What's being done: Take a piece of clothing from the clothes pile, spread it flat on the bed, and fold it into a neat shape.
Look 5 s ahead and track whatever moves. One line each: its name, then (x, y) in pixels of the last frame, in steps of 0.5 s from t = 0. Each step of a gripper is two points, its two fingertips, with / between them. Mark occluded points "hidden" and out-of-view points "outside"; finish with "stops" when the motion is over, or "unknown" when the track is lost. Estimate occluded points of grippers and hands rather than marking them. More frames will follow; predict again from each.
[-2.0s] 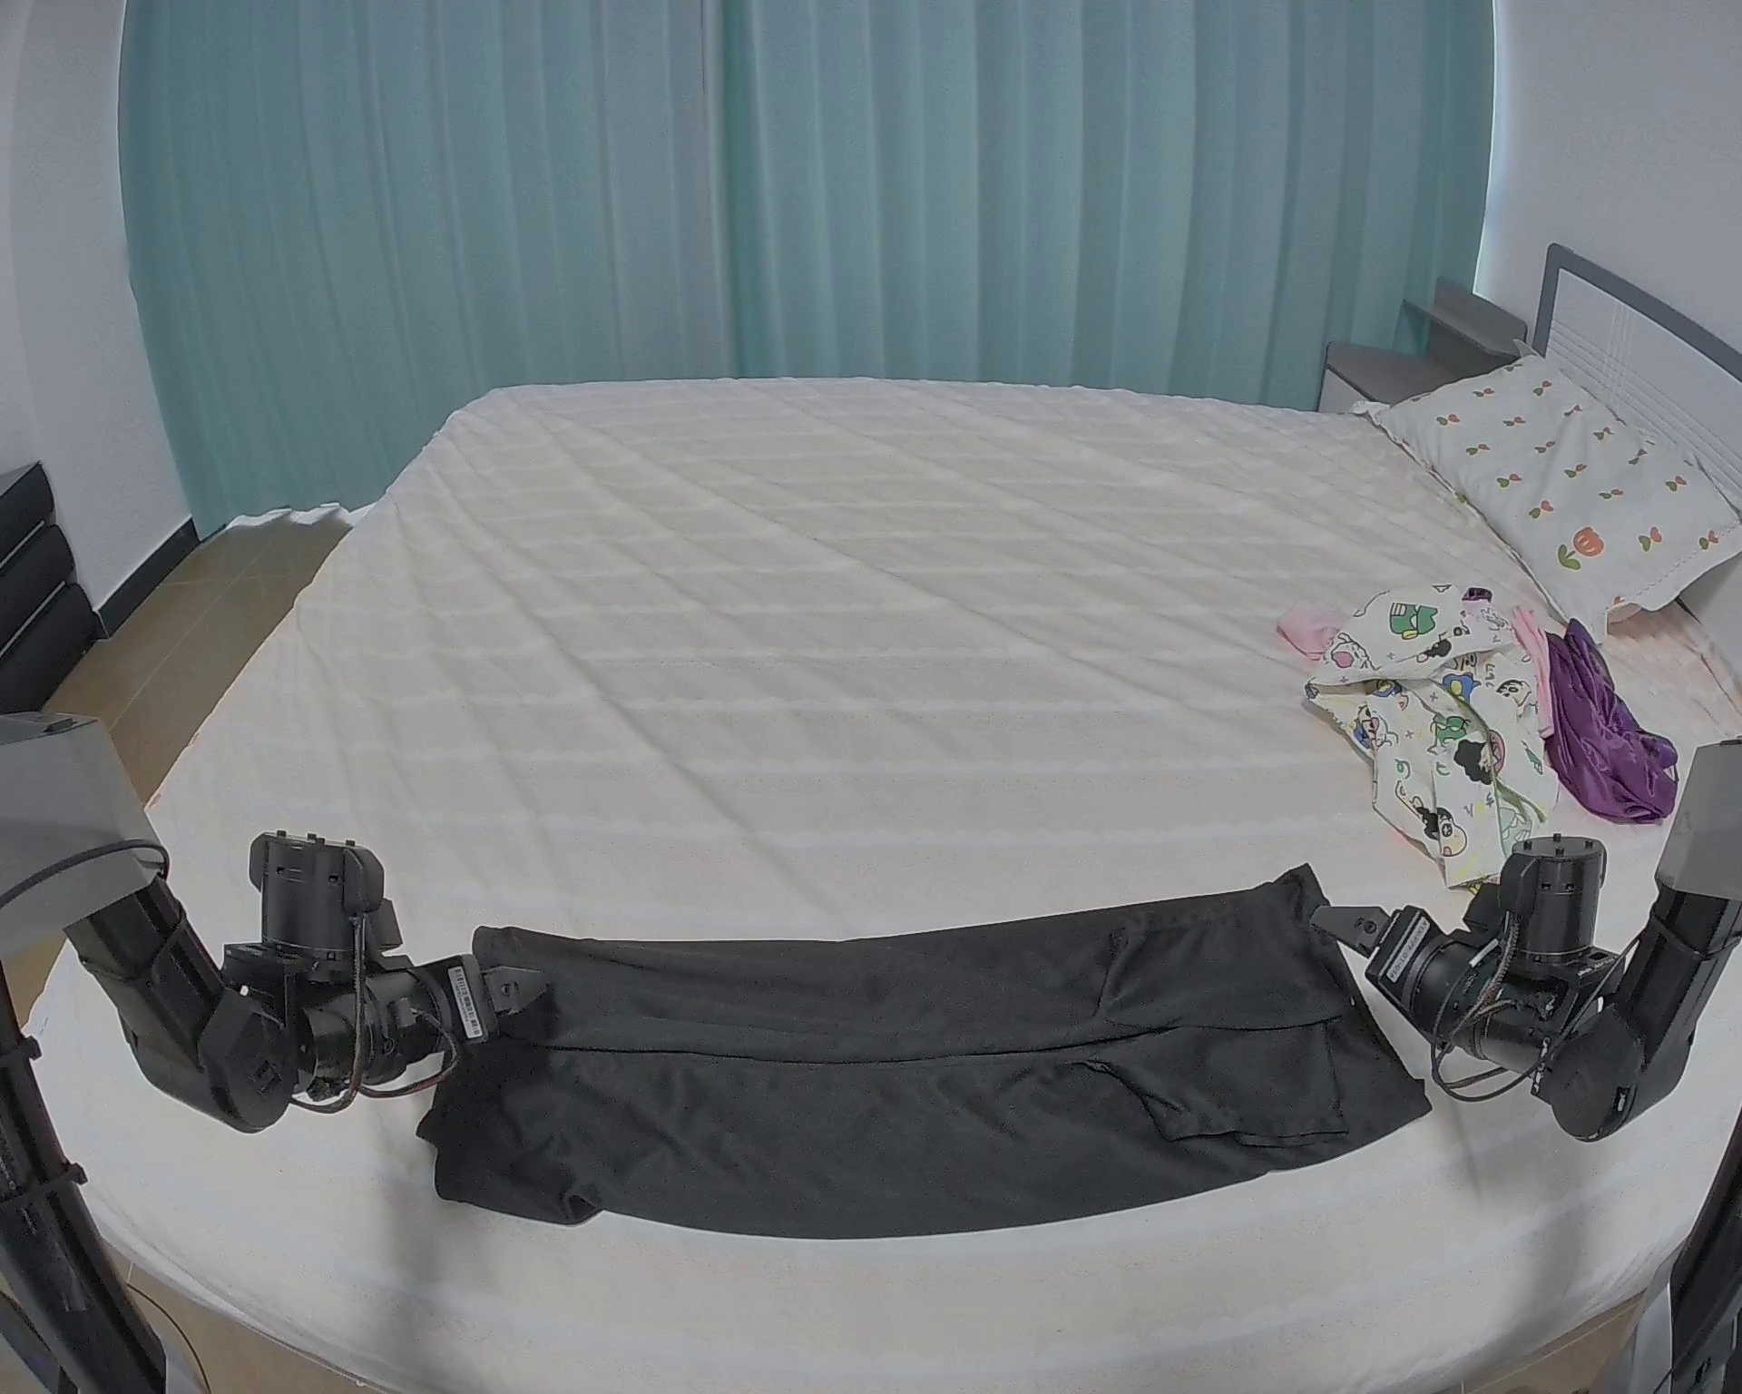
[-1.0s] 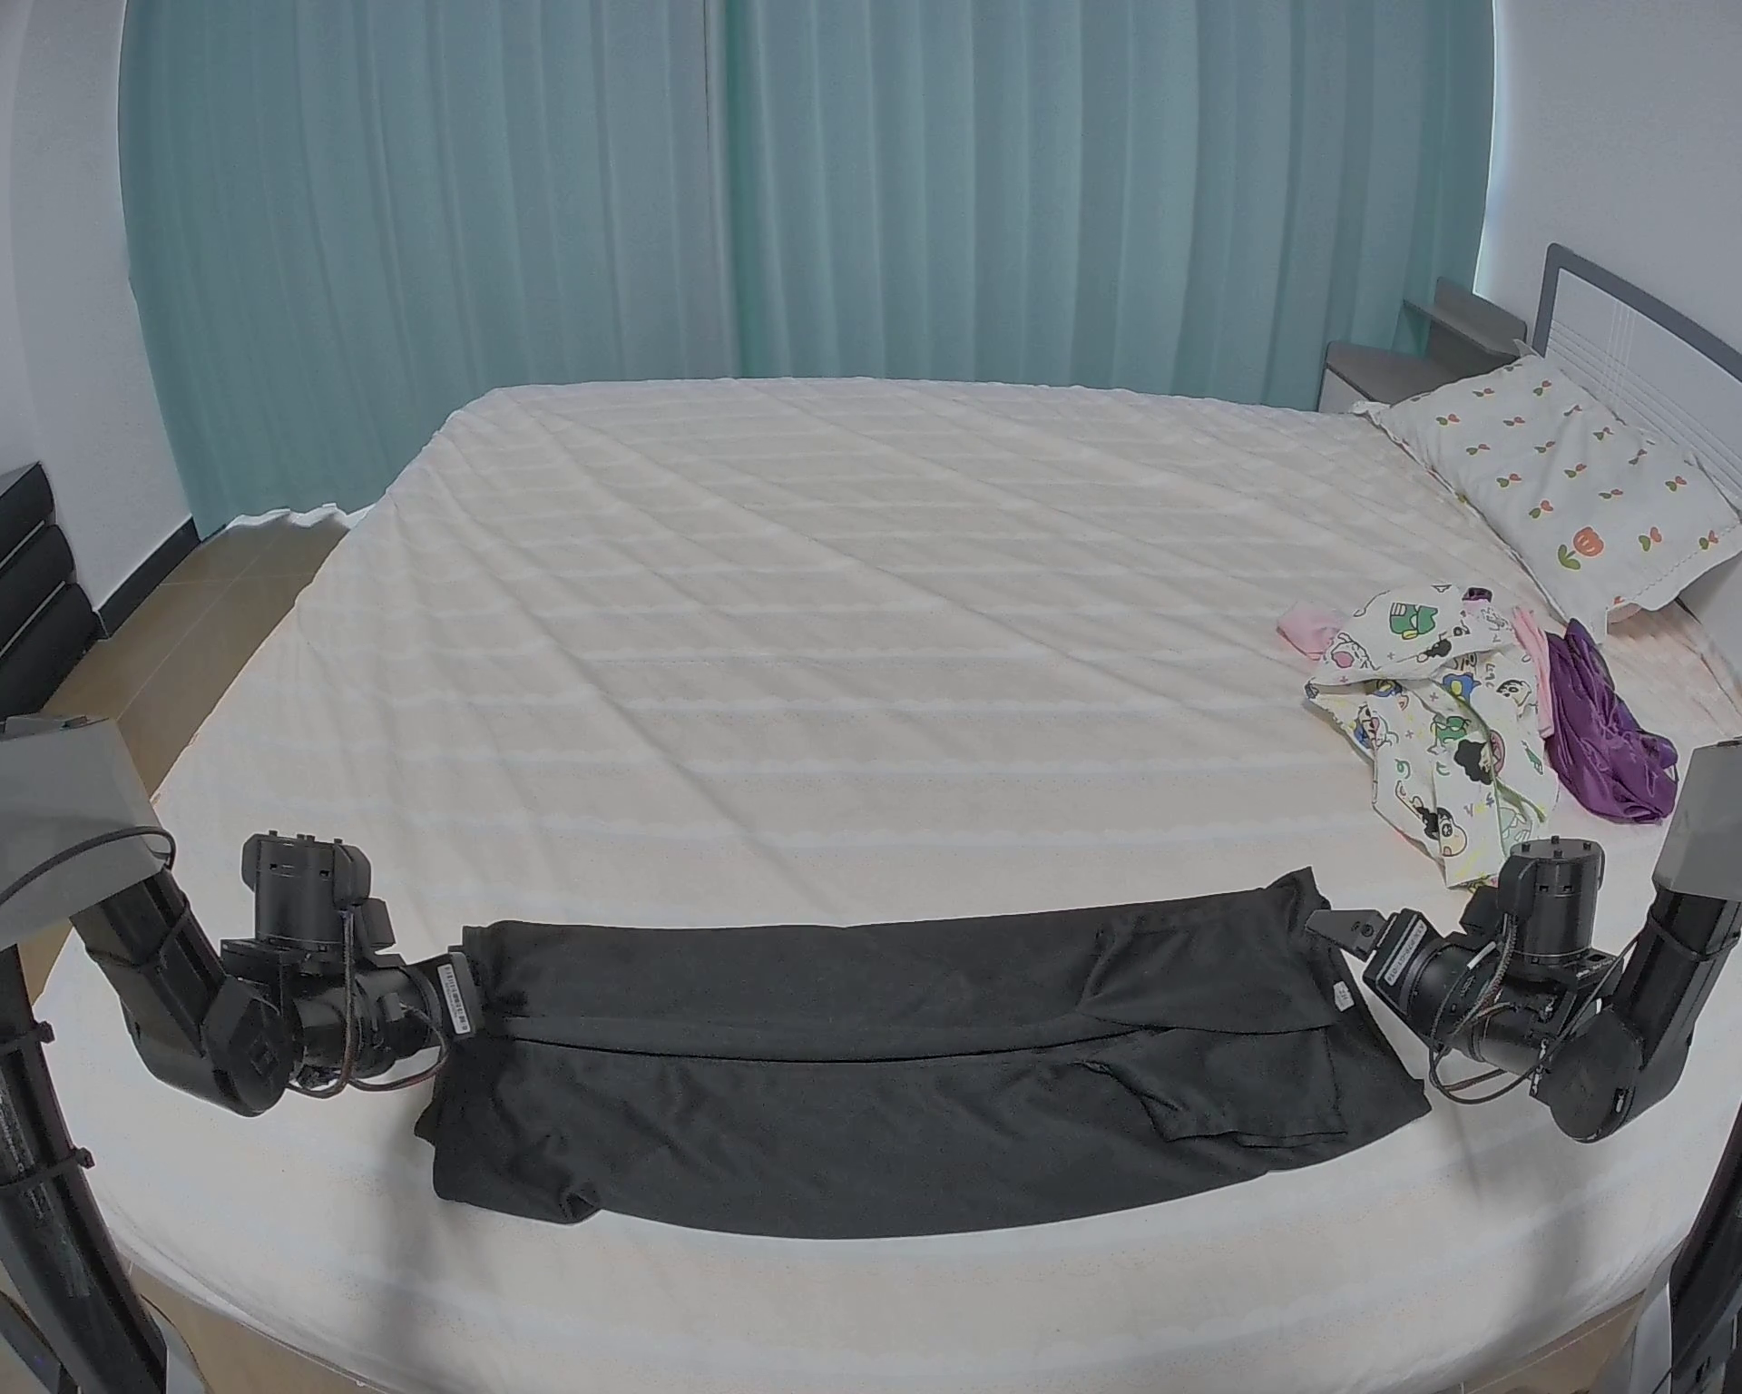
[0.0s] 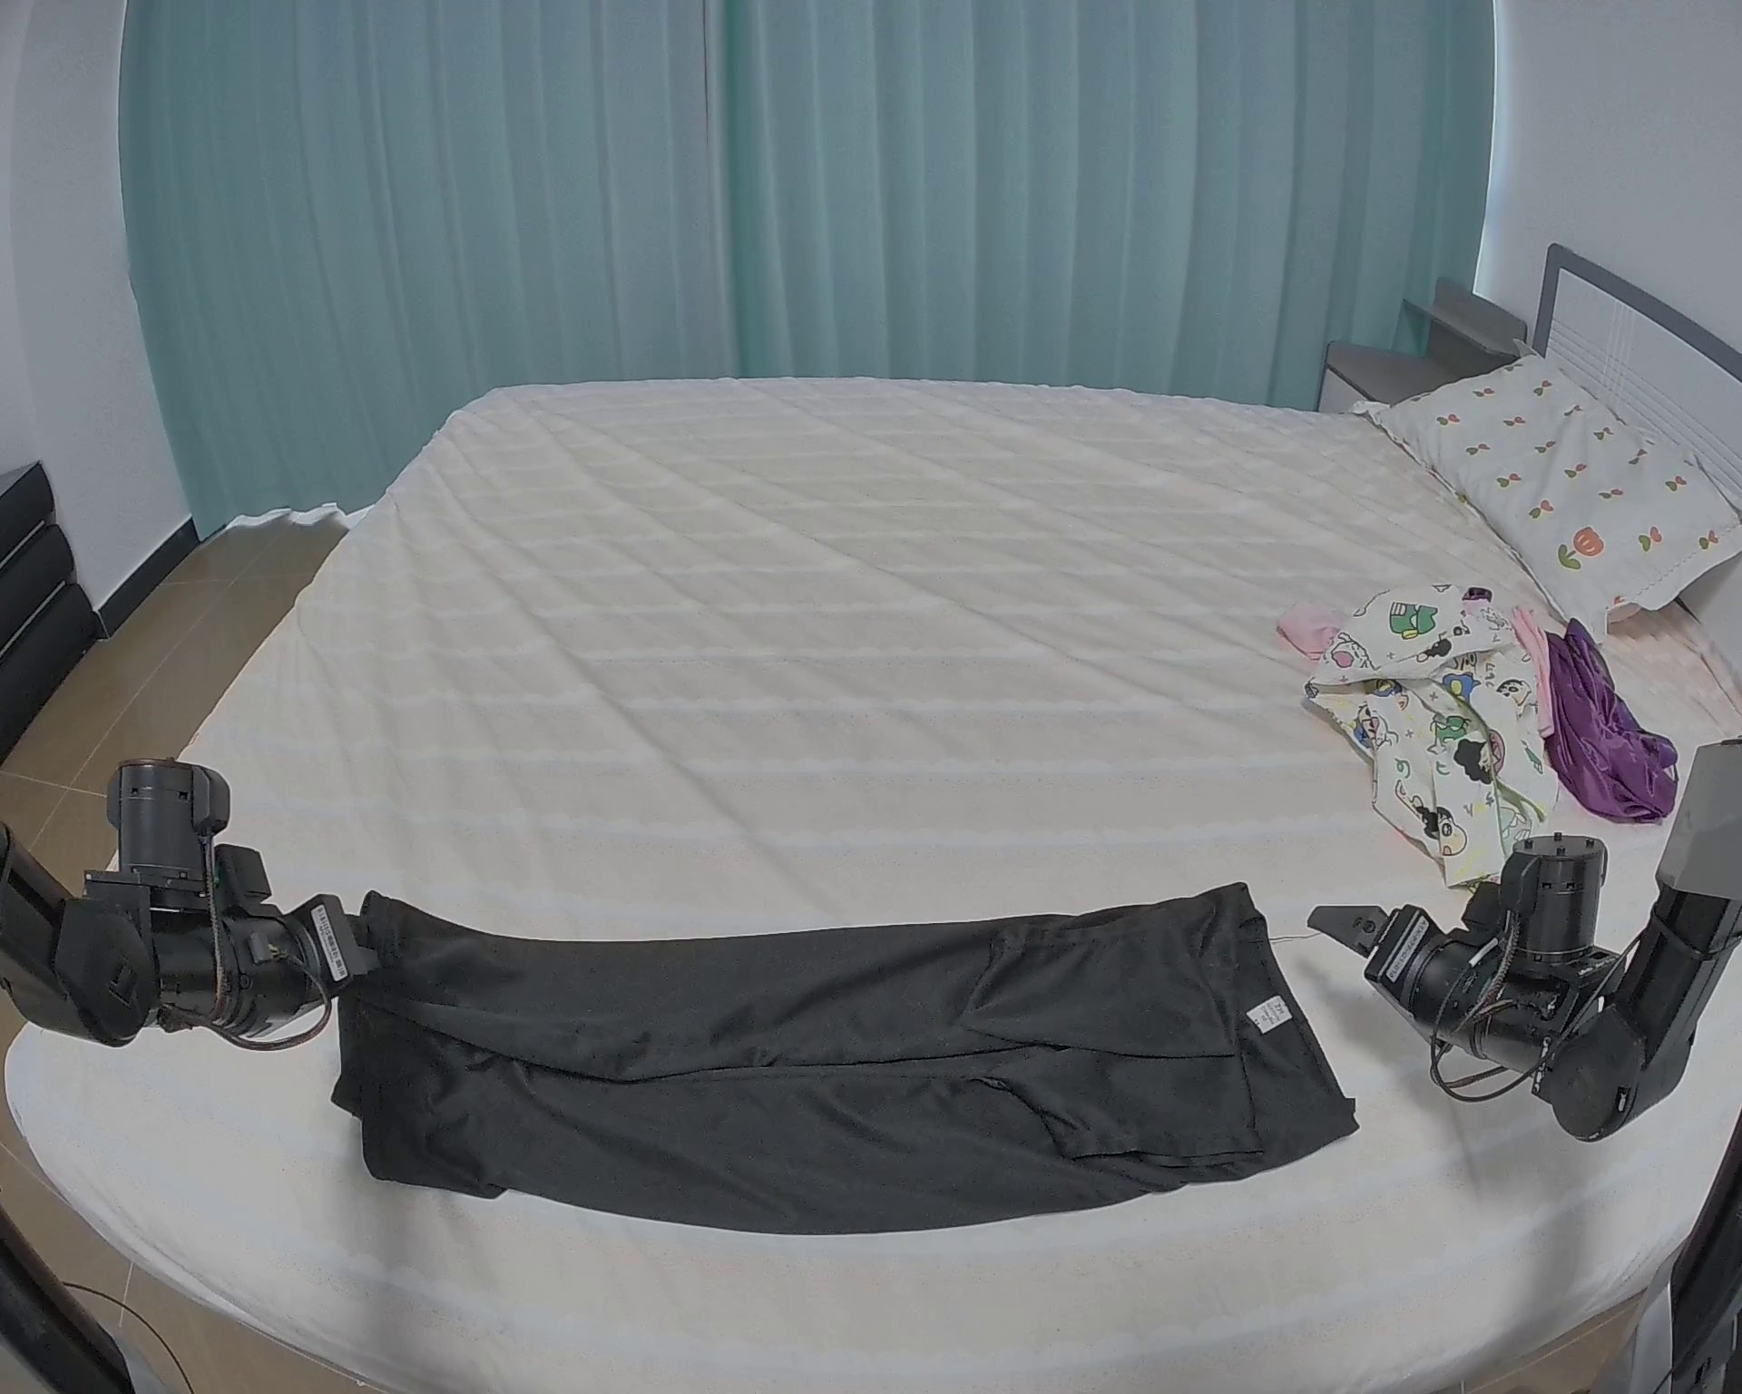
black trousers: (838, 1059) (823, 1063) (787, 1067) (760, 1075) (753, 1075) (749, 1060) (749, 995) (739, 980) (689, 981) (675, 988) (663, 994)
robot's left gripper: (369, 967)/(377, 963) (485, 960)/(494, 955) (628, 905)/(638, 898) (746, 907)/(758, 900) (750, 935)/(762, 929) (737, 944)/(748, 937) (734, 913)/(744, 906) (781, 877)/(792, 870) (812, 872)/(823, 865) (764, 880)/(847, 822) (644, 916)/(753, 808)

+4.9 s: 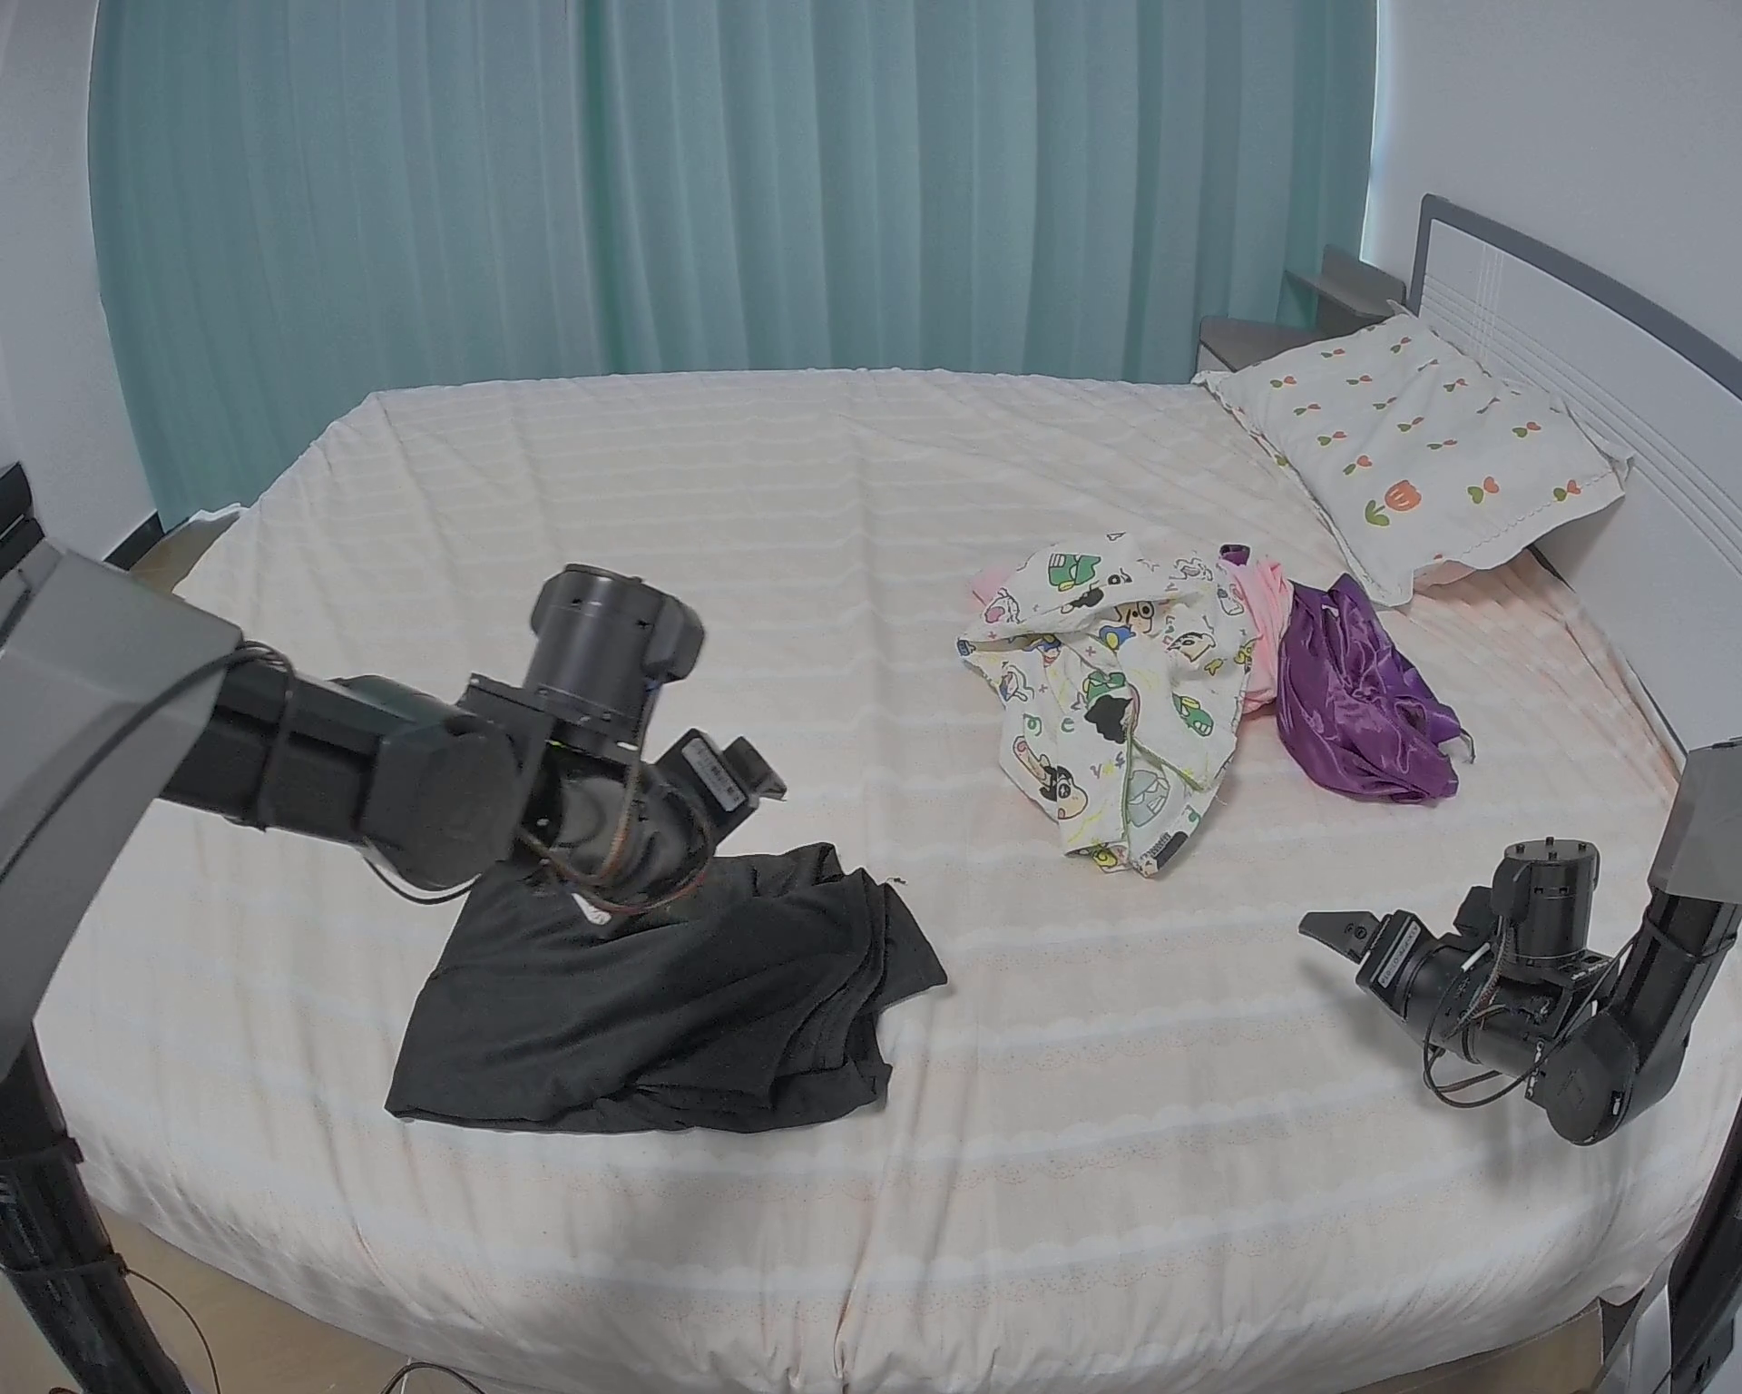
black trousers: (664, 994) (674, 994) (749, 998) (853, 1007) (863, 1021) (863, 1021) (863, 1021) (868, 1021) (887, 1026) stops
robot's left gripper: (671, 897)/(785, 795) (549, 942)/(629, 813) (523, 965)/(589, 835) (537, 960)/(604, 836) (544, 983)/(610, 861) (548, 1005)/(617, 885) (548, 1009)/(618, 889) (548, 1013)/(618, 894) (547, 1015)/(618, 895) (547, 1019)/(618, 899) (547, 1030)/(617, 911)
robot's right gripper: (1310, 914)/(1376, 980) (1303, 921)/(1370, 986) (1296, 927)/(1364, 991) (1295, 925)/(1363, 989) (1223, 938)/(1294, 1002) (1063, 970)/(1154, 1019) (998, 1017)/(1089, 1036) (1075, 1042)/(1081, 1043) (1124, 1060)/(1130, 1061) (1107, 967)/(1202, 992) (1038, 860)/(1135, 895)

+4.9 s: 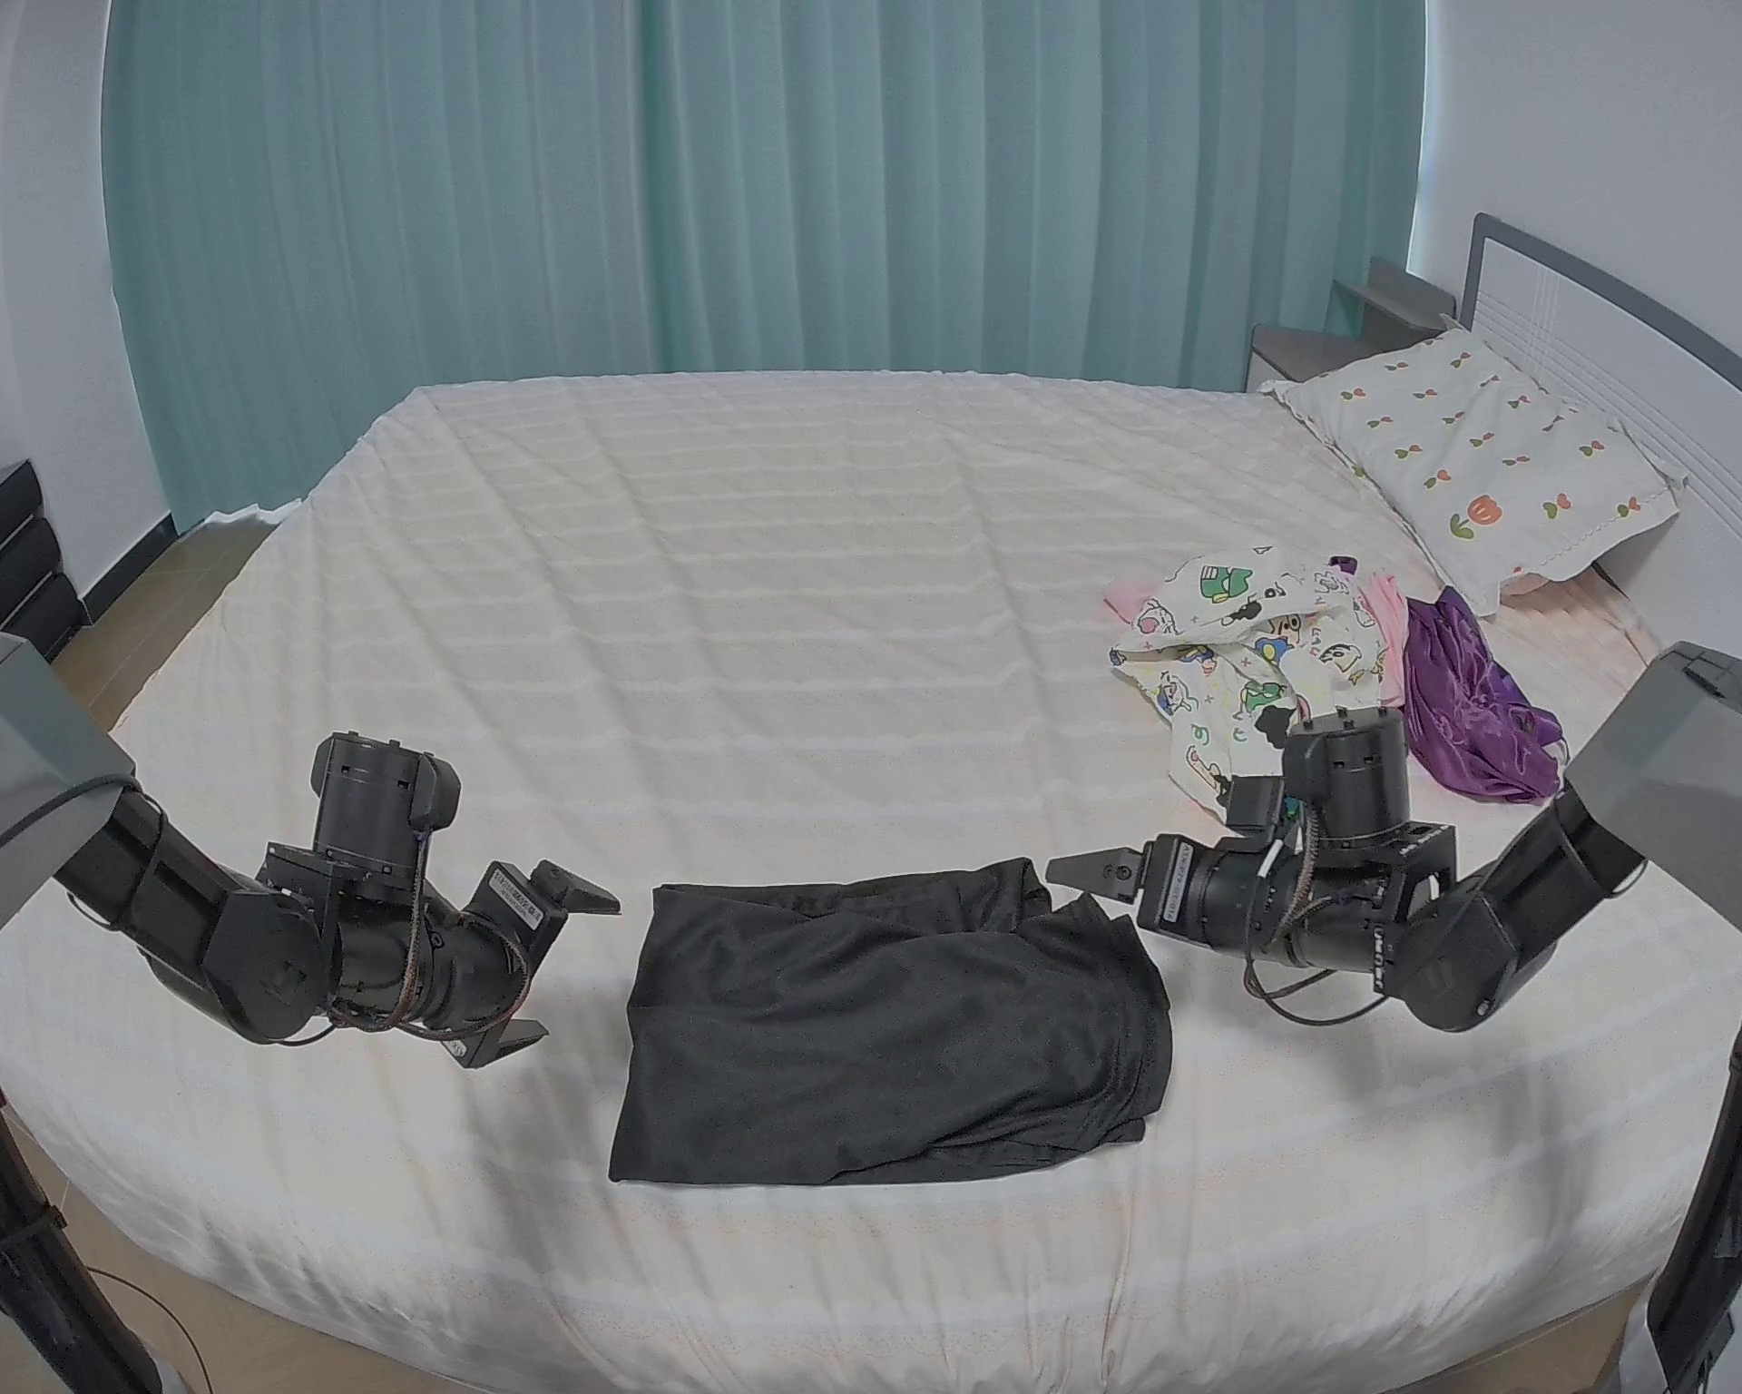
black trousers: (887, 1026) (887, 1026) (892, 1020) (899, 1014) (901, 1011) (900, 995) (893, 952) (893, 950) (893, 951) (898, 953) (909, 957)
robot's right gripper: (1057, 859)/(1153, 895) (1019, 884)/(1102, 910) (1073, 854)/(1079, 856) (1102, 793)/(1107, 796) (1076, 786)/(1164, 839) (1064, 903)/(1163, 943) (1014, 943)/(1120, 970) (988, 966)/(1095, 987) (1083, 993)/(1088, 994) (1133, 1027)/(1138, 1028) (1179, 1030)/(1185, 1030)

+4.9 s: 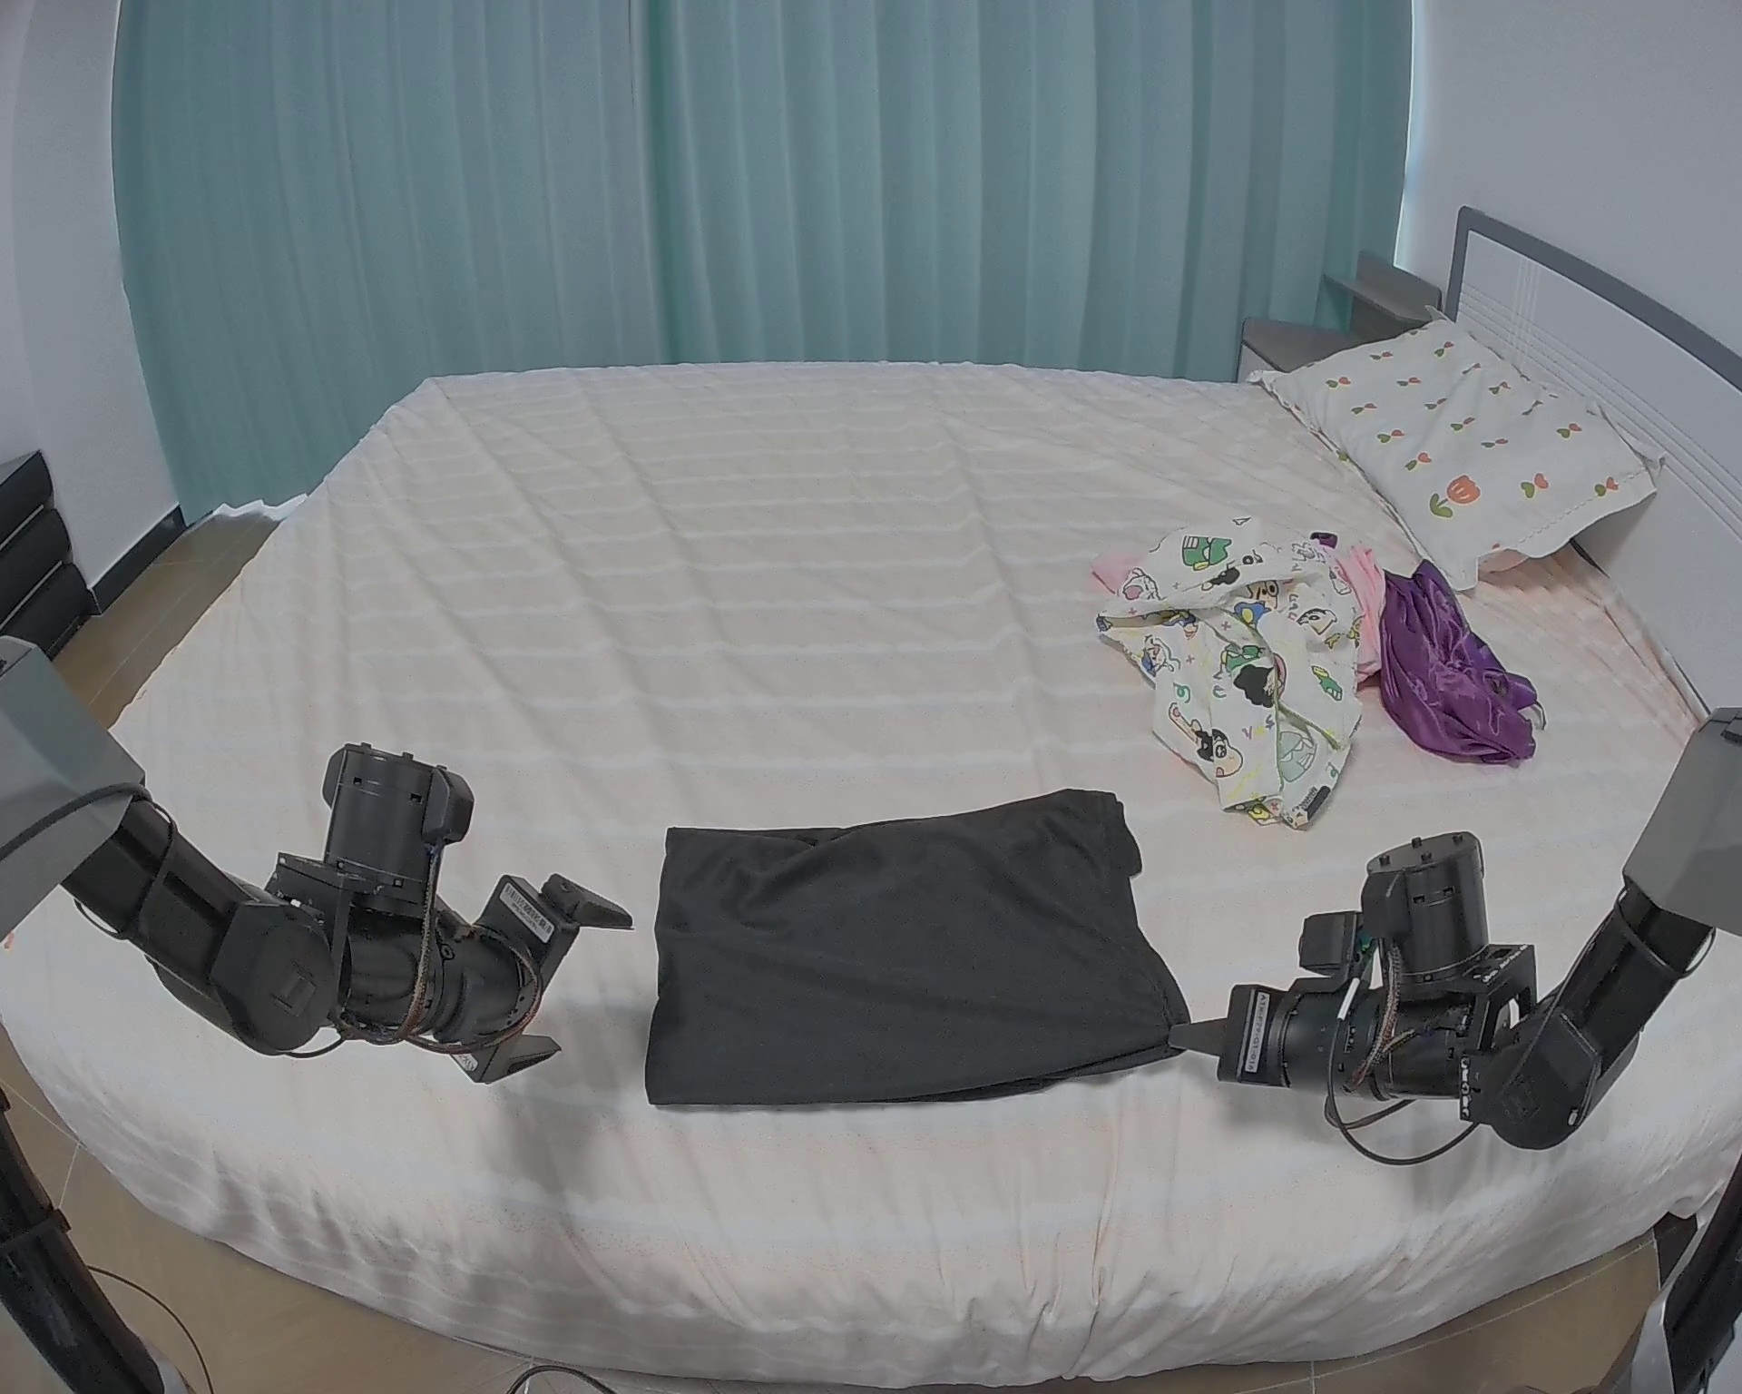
black trousers: (909, 956) (907, 960) (906, 972) (909, 1020) (910, 1031) (912, 1029) (912, 1029) (912, 1029) (908, 1027) stops
robot's left gripper: (558, 1043)/(628, 922) (558, 1042)/(628, 922) (559, 1044)/(629, 924) (559, 1047)/(630, 927) (561, 1042)/(631, 921) (563, 1038)/(633, 917) (596, 967)/(680, 862) (638, 938)/(730, 853) (674, 894)/(680, 889) (654, 888)/(659, 882) (637, 883)/(642, 878)
robot's right gripper: (1176, 1026)/(1181, 1027) (1150, 1044)/(1198, 1051) (1101, 852)/(1190, 895) (1070, 831)/(1155, 880) (1122, 834)/(1126, 838) (1118, 813)/(1154, 846) (1126, 868)/(1197, 939) (1108, 915)/(1187, 980) (1083, 973)/(1172, 1020) (1077, 1045)/(1150, 1068) (1123, 1100)/(1129, 1101)

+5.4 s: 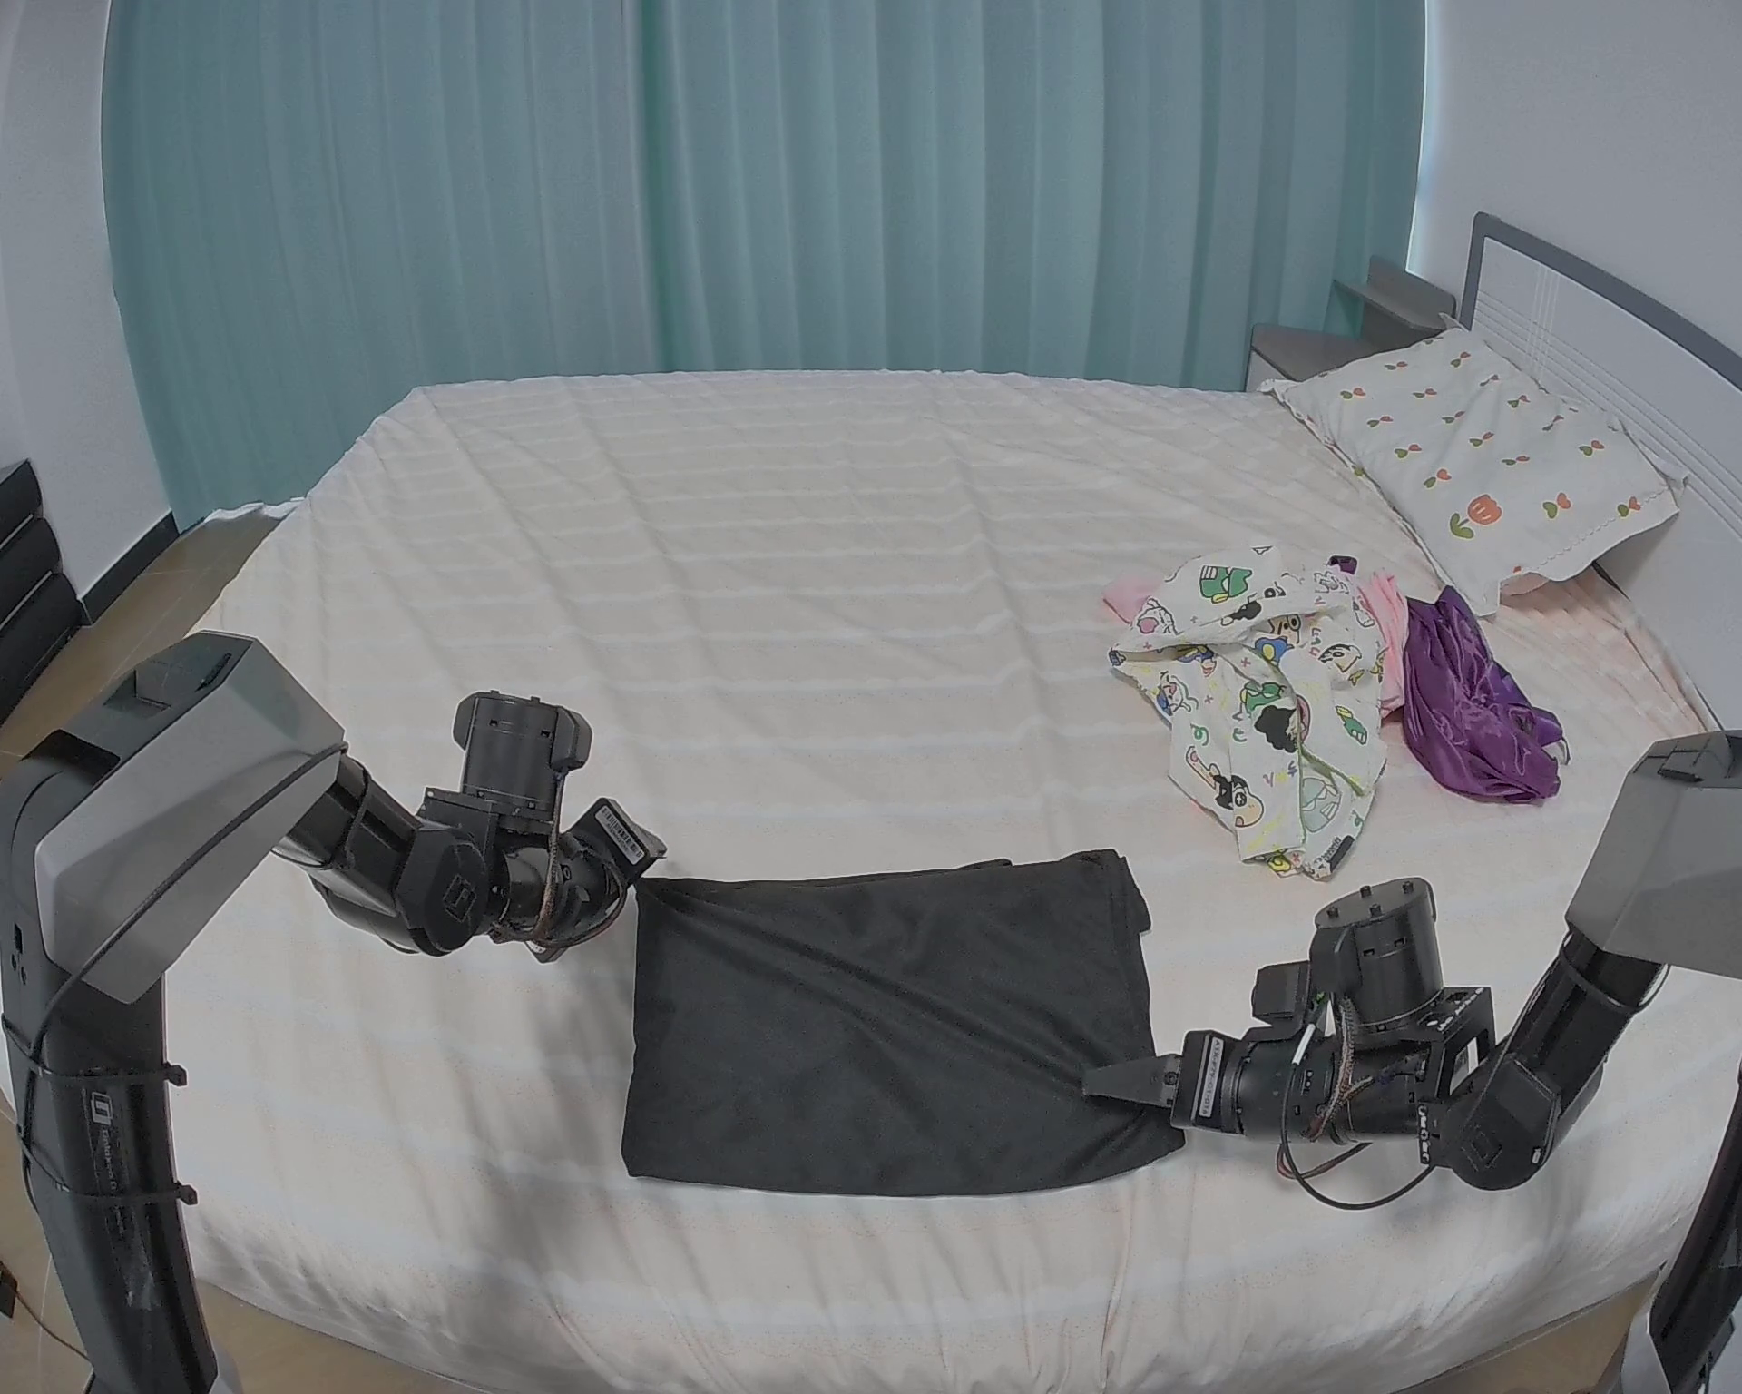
black trousers: (896, 1026) (896, 1026) (896, 1027) (896, 1028) (894, 1024) (886, 996) (880, 974) (886, 978) (877, 995) (858, 1012) (859, 1033)
robot's left gripper: (606, 907)/(661, 853) (620, 991)/(711, 910) (638, 1021)/(740, 964) (685, 1018)/(767, 979) (702, 1028)/(709, 1025) (689, 1025)/(696, 1021) (679, 967)/(687, 962) (664, 962)/(671, 957) (649, 971)/(656, 966) (621, 982)/(628, 977) (604, 1004)/(639, 977)
robot's right gripper: (1094, 1072)/(1156, 1089) (1084, 1025)/(1173, 1063) stops

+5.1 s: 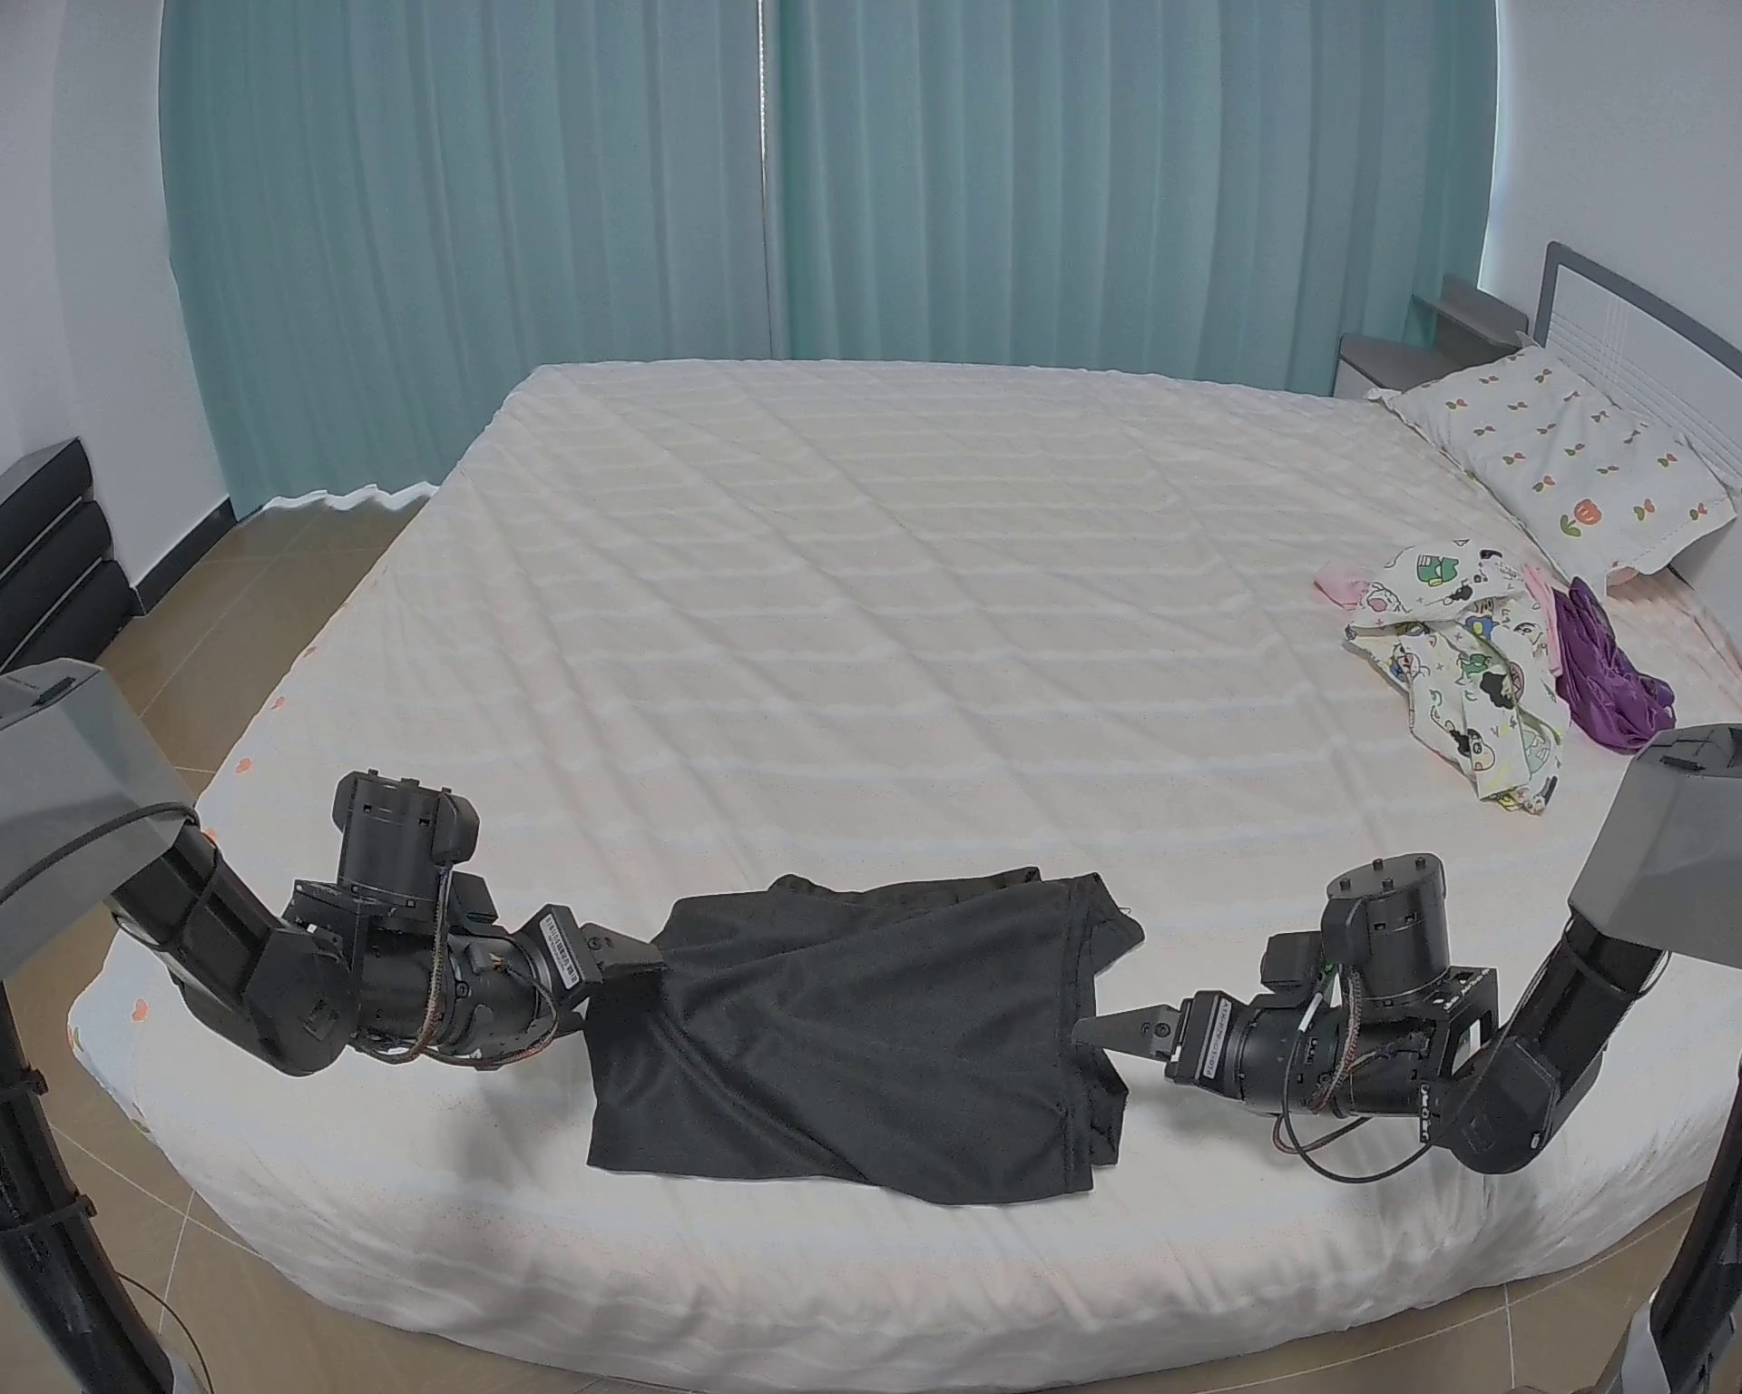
robot's left gripper: (586, 1018)/(657, 962) (549, 971)/(638, 893) (573, 952)/(660, 876) (653, 922)/(661, 915) (624, 868)/(629, 863) (646, 927)/(725, 851) (723, 921)/(731, 915) (672, 884)/(679, 878) (668, 883)/(675, 877) (638, 906)/(698, 856) (579, 959)/(664, 882)
robot's right gripper: (1083, 1020)/(1171, 1058) (1080, 1016)/(1168, 1056) (1080, 1016)/(1168, 1057) (1086, 1002)/(1171, 1049) (1084, 1001)/(1170, 1047) (1080, 1008)/(1166, 1054) (1077, 1013)/(1164, 1058) (1038, 1046)/(1131, 1084) (1059, 1112)/(1070, 1116) (1041, 1095)/(1107, 1117) (1047, 1040)/(1138, 1084)

